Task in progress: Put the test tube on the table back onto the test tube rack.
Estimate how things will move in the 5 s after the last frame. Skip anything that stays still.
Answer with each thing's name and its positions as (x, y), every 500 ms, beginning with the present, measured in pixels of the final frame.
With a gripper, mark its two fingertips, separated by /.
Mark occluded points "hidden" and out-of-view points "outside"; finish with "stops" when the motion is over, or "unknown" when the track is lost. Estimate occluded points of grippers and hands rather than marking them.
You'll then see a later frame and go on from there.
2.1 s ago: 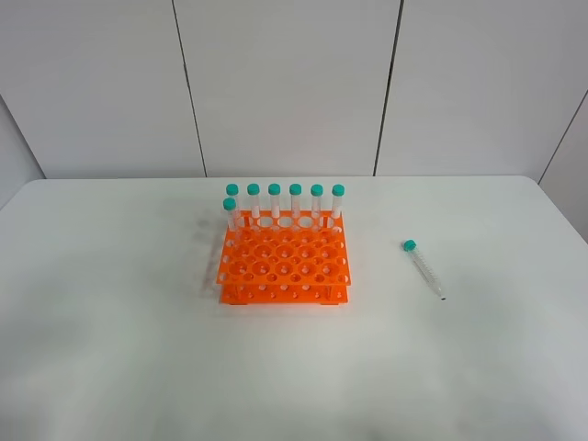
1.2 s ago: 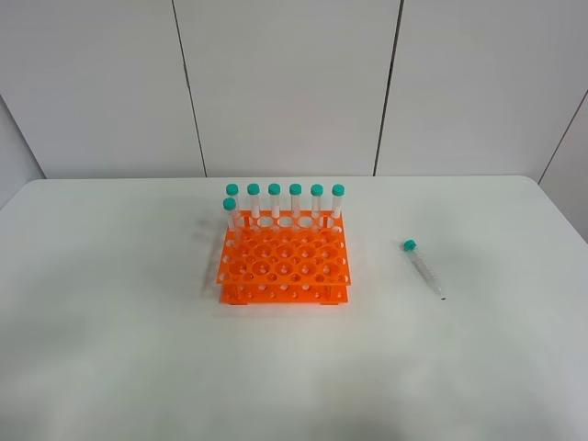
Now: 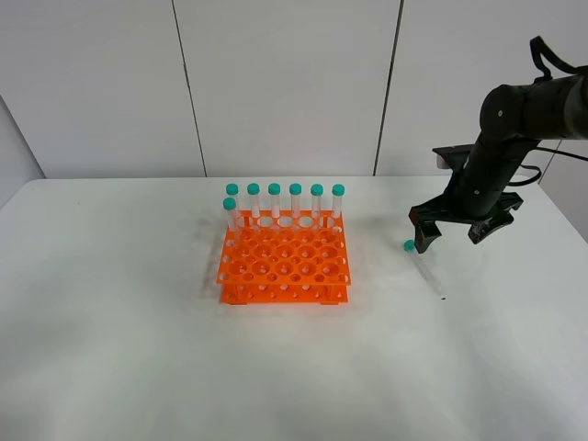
clear test tube with teal cap: (424, 269) (424, 269) (424, 269) (427, 263) (443, 231) (458, 200) (444, 200) (381, 213) (340, 223) (332, 231) (329, 225)
left gripper: outside outside outside outside outside outside outside outside outside (12, 257)/(5, 270) (149, 158)/(126, 178)
right gripper: (420, 253)/(474, 243) (414, 277)/(466, 266) (414, 288)/(461, 279) (425, 280)/(455, 273) (442, 250)/(464, 244) (459, 219)/(473, 214) (448, 223)/(458, 216) (389, 240)/(397, 232) (347, 250)/(354, 241) (336, 256)/(343, 247) (333, 250)/(340, 241)

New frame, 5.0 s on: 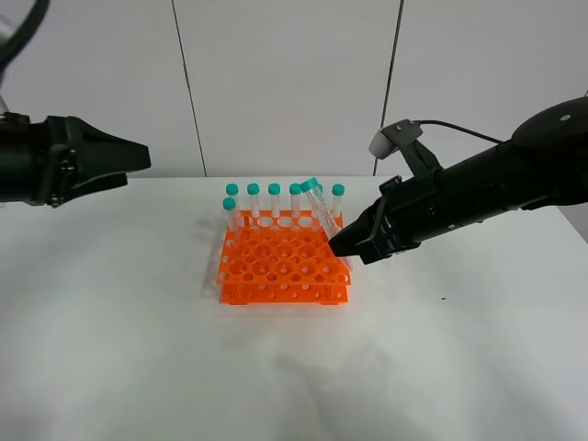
clear test tube with teal cap: (329, 225) (313, 229) (311, 233) (308, 238) (308, 242) stops
left gripper: (149, 158)/(126, 178) (231, 169)/(209, 189) (269, 180)/(244, 198) (307, 191)/(280, 207) (315, 191)/(286, 207) (312, 193)/(289, 205) (305, 195)/(294, 202) stops
right gripper: (333, 250)/(340, 241) (317, 255)/(324, 246) (315, 258)/(322, 250) (313, 262)/(320, 254) (312, 267)/(319, 258) (310, 268)/(319, 259) (308, 270)/(318, 259) (305, 268)/(328, 246) (348, 243)/(373, 218) (415, 228)/(472, 208) (488, 227)/(553, 218)

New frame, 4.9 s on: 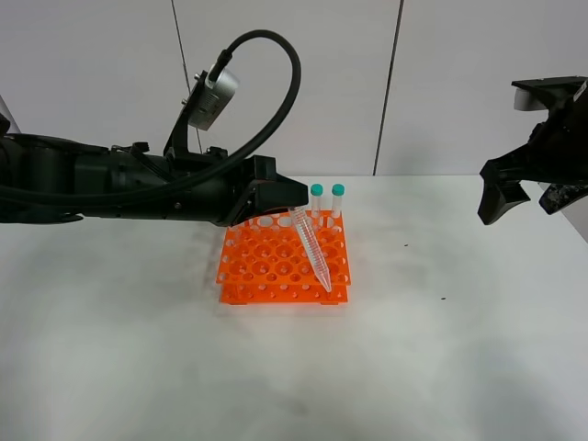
clear test tube with teal cap: (310, 244) (310, 244) (310, 244) (309, 230) (308, 216) (267, 202) (227, 188) (252, 196) (255, 195) (254, 208) (253, 212)
left gripper: (307, 195)/(296, 202) (307, 195)/(296, 202) (307, 195)/(296, 202) (303, 176)/(292, 186) (300, 158)/(288, 169) (262, 159)/(256, 152) (224, 160)/(223, 134) (267, 176)/(261, 151) (277, 167)/(265, 150) (275, 184)/(263, 167) (271, 190)/(259, 173)
right gripper: (484, 223)/(548, 213) (508, 249)/(581, 241) (586, 347)/(586, 345) outside outside outside outside outside outside outside outside

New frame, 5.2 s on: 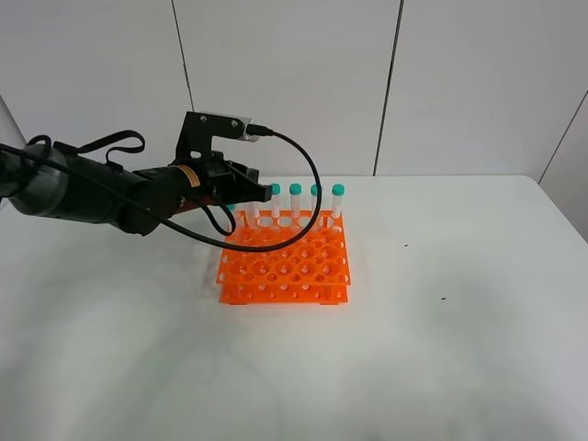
clear test tube with teal cap: (253, 214) (253, 217) (254, 220) (254, 227) stops
left gripper: (269, 193)/(257, 175) (270, 197)/(258, 180) (271, 200)/(259, 184) (272, 209)/(260, 193) (273, 219)/(261, 201) (273, 214)/(261, 195) (270, 188)/(262, 171) (243, 158)/(239, 141) (205, 179)/(206, 157) (150, 203)/(109, 201) (102, 222)/(55, 224)

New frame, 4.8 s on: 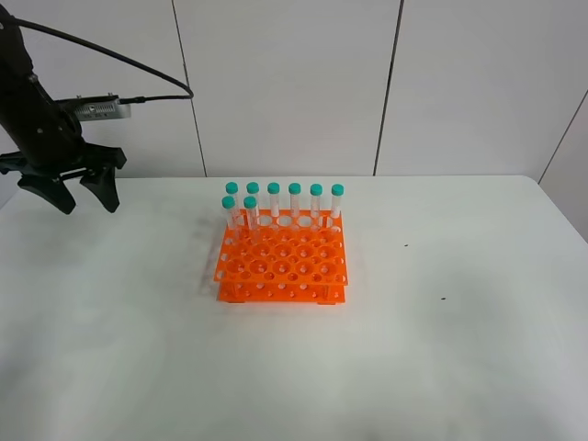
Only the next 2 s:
left gripper: (113, 211)/(69, 213) (86, 238)/(34, 240) (11, 327)/(0, 329) outside outside

